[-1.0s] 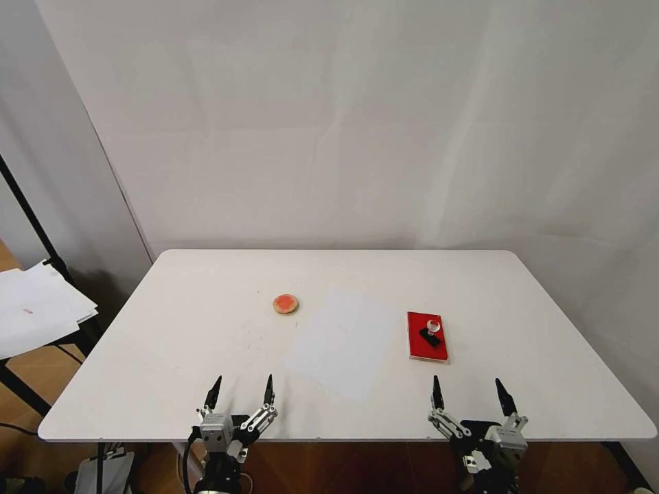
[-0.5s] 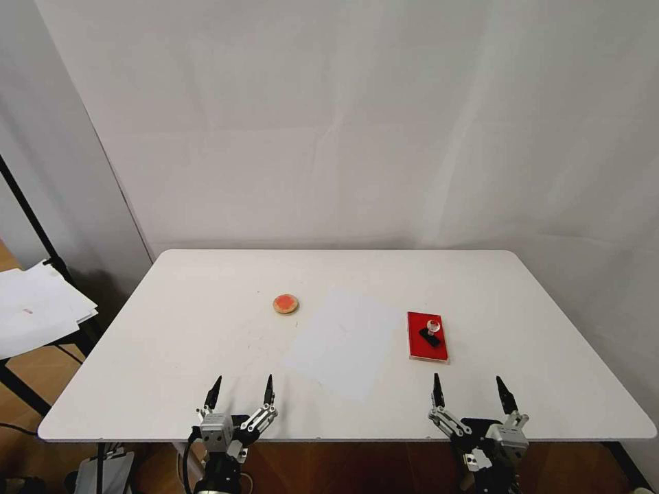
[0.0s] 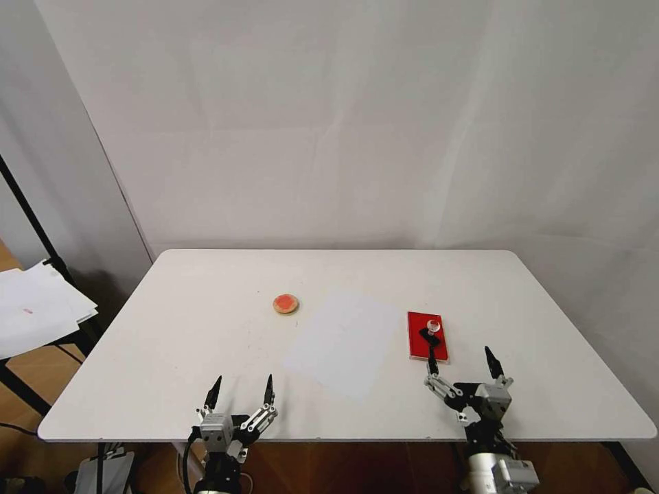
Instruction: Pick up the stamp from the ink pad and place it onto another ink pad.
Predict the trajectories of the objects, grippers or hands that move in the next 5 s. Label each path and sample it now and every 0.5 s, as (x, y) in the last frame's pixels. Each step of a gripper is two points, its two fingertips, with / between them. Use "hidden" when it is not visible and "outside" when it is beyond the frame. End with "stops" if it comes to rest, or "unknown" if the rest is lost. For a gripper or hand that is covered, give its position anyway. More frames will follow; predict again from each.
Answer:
black stamp with clear knob: (431, 333) (431, 333) (431, 333) (431, 333) (430, 333) (425, 332) (403, 327) (361, 327) (346, 330) (325, 324) (297, 301)
robot's right gripper: (488, 349)/(434, 347) (459, 338)/(413, 339) (455, 326)/(411, 328) (452, 328)/(409, 328) (440, 326)/(418, 326) (430, 326)/(426, 326) (400, 314)/(397, 315) (359, 319)/(356, 320) (342, 319)/(339, 319) (332, 330)/(328, 331) (309, 282)/(305, 284)

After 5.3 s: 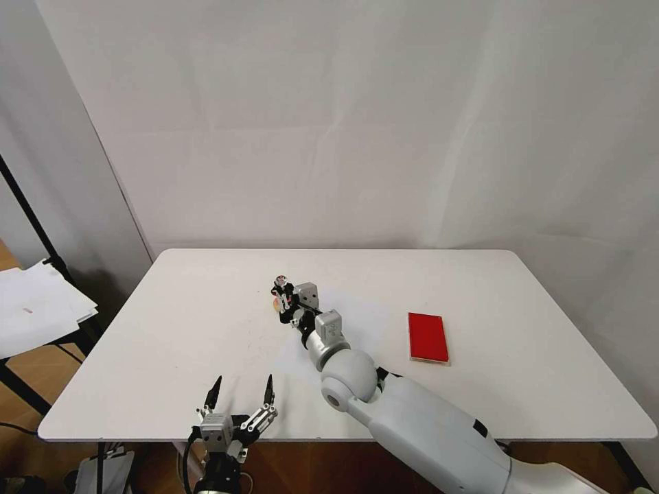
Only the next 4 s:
robot's right gripper: (281, 278)/(278, 280) (281, 277)/(277, 278) (275, 287)/(272, 288) (282, 284)/(279, 285) (284, 288)/(281, 289) (290, 288)/(274, 293) (300, 284)/(267, 294) (397, 289)/(355, 297) (477, 357)/(423, 360)

